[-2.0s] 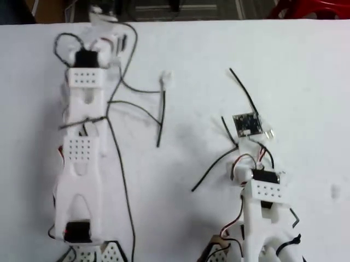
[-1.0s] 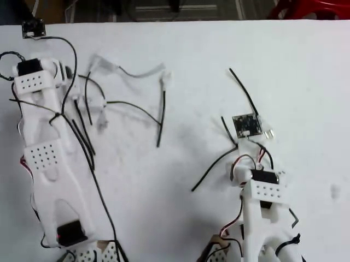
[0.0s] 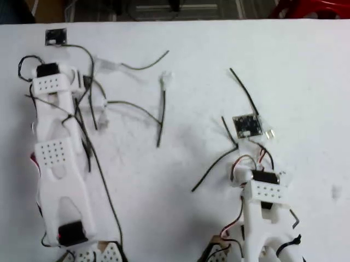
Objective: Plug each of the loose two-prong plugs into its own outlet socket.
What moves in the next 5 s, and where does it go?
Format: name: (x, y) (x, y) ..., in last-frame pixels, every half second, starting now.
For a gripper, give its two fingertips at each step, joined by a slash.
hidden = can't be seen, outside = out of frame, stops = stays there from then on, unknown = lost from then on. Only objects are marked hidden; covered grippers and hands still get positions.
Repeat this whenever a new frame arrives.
white outlet socket with black cord: hidden hidden hidden hidden hidden (143, 157) (143, 159) (138, 156) stops
left gripper: (71, 90)/(87, 87) (65, 81)/(79, 80) (65, 73)/(79, 74) (111, 107)/(127, 114) (153, 156)/(165, 166) (149, 156)/(162, 166) (139, 152)/(158, 165) (111, 136)/(132, 145) (69, 112)/(93, 112) (57, 113)/(80, 108) (56, 109)/(75, 103)

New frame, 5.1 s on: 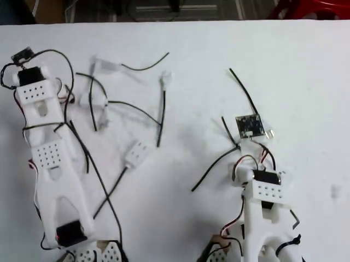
white two-prong plug with black cord: (68, 109) (65, 111) (64, 111) (66, 110) (71, 81) (84, 88) (96, 94) (107, 96) (114, 98) hidden hidden
left gripper: (56, 107)/(74, 102) (57, 113)/(76, 107) (59, 115)/(75, 111) (62, 114)/(73, 111) (66, 81)/(79, 79) (79, 86)/(93, 84) (91, 94)/(107, 92) (104, 100)/(120, 97) (111, 103)/(127, 100) (110, 102)/(125, 100) (110, 101)/(123, 100)
right gripper: (252, 162)/(261, 161) (252, 162)/(261, 161) (252, 162)/(261, 161) (252, 162)/(261, 161) (252, 162)/(261, 161) (252, 162)/(261, 161) (252, 159)/(261, 158) (253, 156)/(262, 155) (234, 149)/(243, 146) (185, 138)/(194, 128) (137, 127)/(146, 110)

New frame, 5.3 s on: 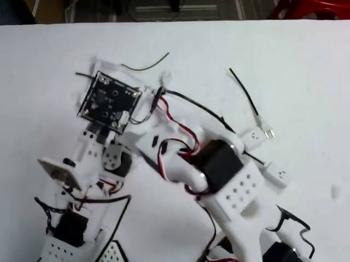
white two-prong plug with black cord: hidden hidden (136, 145) (136, 145) (136, 145) (136, 145) (134, 145) (132, 145) (136, 142) (149, 122) (143, 114)
white outlet socket with black cord: (136, 155) (136, 155) (136, 155) (136, 155) (136, 155) (136, 153) (134, 150) stops
left gripper: (109, 100)/(121, 100) (108, 99)/(115, 98) (105, 101)/(112, 101) (101, 109)/(113, 109) (111, 125)/(126, 128) (123, 138)/(141, 142) (126, 145)/(145, 148) (125, 144)/(141, 147) (130, 139)/(148, 144) (141, 122)/(161, 124) (135, 112)/(157, 114)
right gripper: (108, 120)/(117, 99) (141, 112)/(145, 88) (175, 118)/(178, 95) (212, 143)/(221, 132) (226, 161)/(238, 154) (226, 165)/(237, 159) (226, 165)/(237, 159) (226, 165)/(237, 159) (226, 165)/(237, 159) (226, 165)/(237, 159) (209, 142)/(218, 129)

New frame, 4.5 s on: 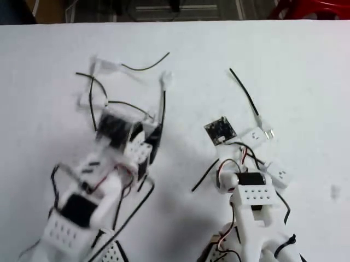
white two-prong plug with black cord: (149, 122) (143, 114) (140, 110) (142, 112) (143, 112) (143, 112) (144, 112) (146, 112) (147, 113) (152, 96) (145, 91)
left gripper: (141, 122)/(161, 124) (135, 112)/(157, 114) (132, 107)/(155, 108) (133, 109)/(156, 111) (134, 109)/(156, 112) (134, 108)/(154, 111) (135, 108)/(156, 111) (138, 108)/(156, 112) (139, 109)/(154, 114) (139, 109)/(148, 112) (134, 104)/(142, 107)
right gripper: (226, 165)/(237, 159) (209, 142)/(218, 129) (165, 137)/(172, 123) (118, 131)/(125, 117) (155, 79)/(167, 65) (149, 76)/(161, 58) (162, 76)/(174, 61) (167, 77)/(178, 66) (132, 93)/(142, 80) (164, 73)/(173, 61) (183, 61)/(195, 51)

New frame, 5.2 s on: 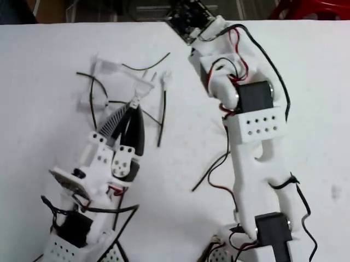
white two-prong plug with black cord: (142, 90) (150, 89) (140, 86) hidden (108, 134) (108, 134) (108, 134) (110, 133) (114, 132) (117, 131) (114, 120)
left gripper: (131, 102)/(139, 104) (130, 99)/(145, 104) (117, 94)/(133, 99) (91, 92)/(105, 90) (82, 96)/(94, 93) (90, 106)/(103, 104) (98, 123)/(112, 122) (103, 131)/(118, 131) (107, 130)/(122, 132) (111, 129)/(126, 132) (108, 118)/(123, 120)
right gripper: (191, 57)/(203, 47) (213, 54)/(224, 45) (215, 55)/(227, 46) (222, 66)/(233, 58) (233, 88)/(244, 80) (238, 120)/(248, 113) (232, 149)/(241, 143) (226, 159)/(236, 153) stops

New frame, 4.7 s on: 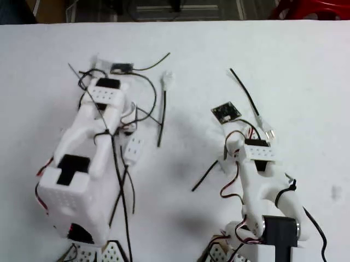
white two-prong plug with black cord: (119, 131) (111, 112) (100, 96) (115, 101) (131, 105) (132, 104) (134, 102) (137, 101) (139, 101) (133, 96) (114, 82)
left gripper: (113, 129)/(128, 132) (105, 112)/(120, 111) (94, 96)/(109, 93) (109, 99)/(125, 98) (126, 102)/(142, 103) (126, 102)/(143, 103) (127, 103)/(143, 103) (129, 102)/(143, 103) (132, 101)/(143, 103) (126, 95)/(135, 96) (108, 80)/(115, 79)
right gripper: (226, 159)/(236, 153) (226, 159)/(236, 153) (226, 158)/(235, 152) (182, 128)/(193, 115) (115, 118)/(126, 99) (107, 106)/(119, 88) (138, 75)/(150, 61) (161, 69)/(173, 57) (178, 80)/(188, 69) (197, 98)/(207, 88) (221, 126)/(231, 120)

